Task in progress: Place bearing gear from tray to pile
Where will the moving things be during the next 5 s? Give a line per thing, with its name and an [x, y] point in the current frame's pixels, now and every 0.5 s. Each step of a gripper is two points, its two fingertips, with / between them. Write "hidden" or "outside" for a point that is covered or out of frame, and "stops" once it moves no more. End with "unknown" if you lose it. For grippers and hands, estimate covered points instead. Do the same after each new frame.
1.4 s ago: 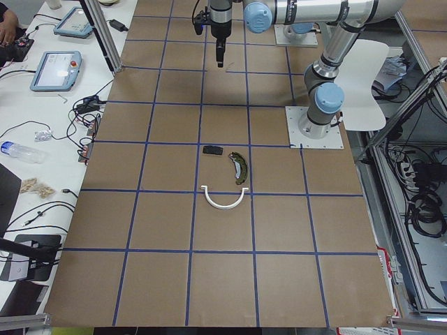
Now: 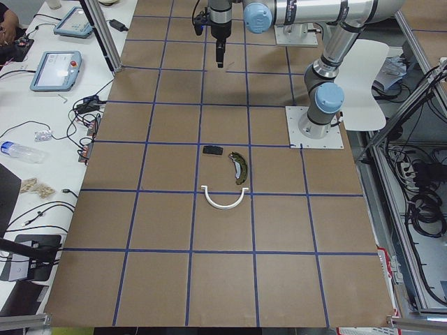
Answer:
robot's left gripper: [221, 68]/[222, 55] [221, 68]/[222, 54] [221, 69]/[222, 55] [221, 68]/[222, 55] [220, 68]/[222, 54] [220, 68]/[222, 54] [220, 68]/[222, 54] [219, 69]/[220, 55] [216, 71]/[218, 58] [213, 73]/[215, 59] [214, 82]/[216, 68]
robot's right gripper: outside outside outside outside outside outside outside [210, 12]/[210, 11] [217, 55]/[218, 53] [221, 75]/[222, 73] [211, 72]/[214, 64]

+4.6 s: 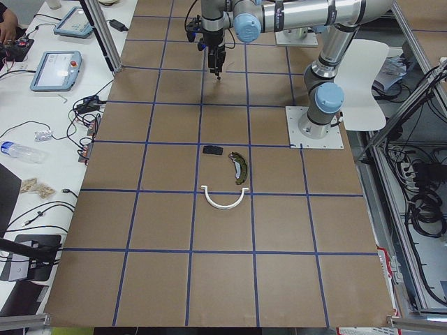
small black bearing gear: [219, 78] [218, 80] [216, 82] [216, 82] [216, 82] [216, 82] [216, 82] [216, 82] [216, 82] [215, 84] [207, 96]
robot's left gripper: [213, 74]/[215, 60] [214, 83]/[216, 69] [213, 84]/[215, 70] [210, 84]/[213, 71] [210, 84]/[215, 72] [212, 84]/[217, 74] [213, 86]/[217, 77] [214, 86]/[217, 80] [214, 86]/[216, 80] [214, 86]/[216, 82] [209, 83]/[210, 81]
robot's right gripper: [220, 76]/[221, 73] [209, 69]/[212, 59] [201, 40]/[201, 31] [201, 6]/outside outside outside outside outside outside stops

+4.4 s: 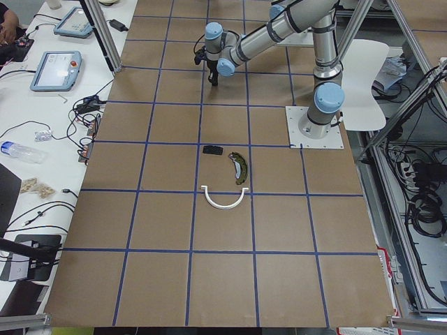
small black bearing gear: [216, 82] [208, 95] [200, 108] [195, 124] [198, 149] [204, 157] [211, 161] [213, 162] stops
small black bearing gear: hidden hidden hidden hidden [217, 33] [218, 54] [219, 76] [219, 78] [218, 79] hidden hidden
robot's left gripper: [214, 86]/[216, 82] [210, 83]/[211, 81] [198, 94]/[199, 91] [195, 127]/[196, 123] [199, 152]/[200, 148] [205, 161]/[206, 157] [211, 163]/[212, 159] [214, 163]/[215, 159] [208, 165]/[211, 151] [188, 137]/[192, 122] [189, 97]/[192, 83]
robot's right gripper: outside outside outside outside [217, 28]/[218, 25] [223, 63]/[224, 61] [222, 78]/[222, 75] [217, 73]/[218, 64] [209, 34]/[209, 25] [208, 7]/outside outside

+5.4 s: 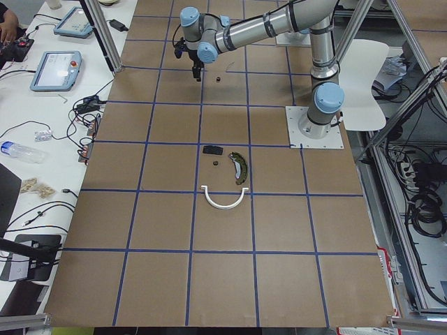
small black bearing gear: [218, 79] [218, 79] [218, 79] [218, 79] [218, 79] [216, 78] [209, 103] [203, 129] [196, 154] [201, 164] [205, 166]
robot's left gripper: [200, 82]/[203, 69] [210, 83]/[213, 71] [215, 84]/[217, 72] [216, 84]/[218, 75] [217, 84]/[218, 77] [215, 81]/[216, 78] [200, 86]/[200, 83] [193, 120]/[194, 116] [201, 155]/[202, 150] [205, 164]/[205, 160] [207, 167]/[208, 163]

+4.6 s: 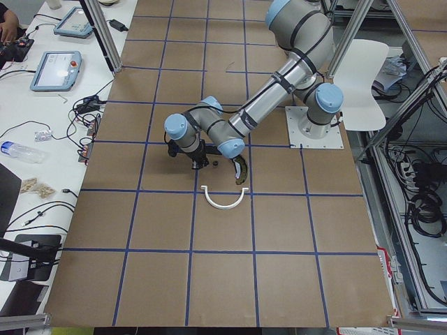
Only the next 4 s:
small black bearing gear: [202, 165] [206, 167] [210, 168] [213, 168] stops
robot's left gripper: [205, 165]/[206, 160] [208, 168]/[209, 164] [214, 169]/[215, 164] [215, 169]/[216, 164] [215, 171]/[217, 161] [209, 170]/[212, 155] [194, 134]/[197, 118] [195, 86]/[198, 70] [209, 66]/[212, 52]

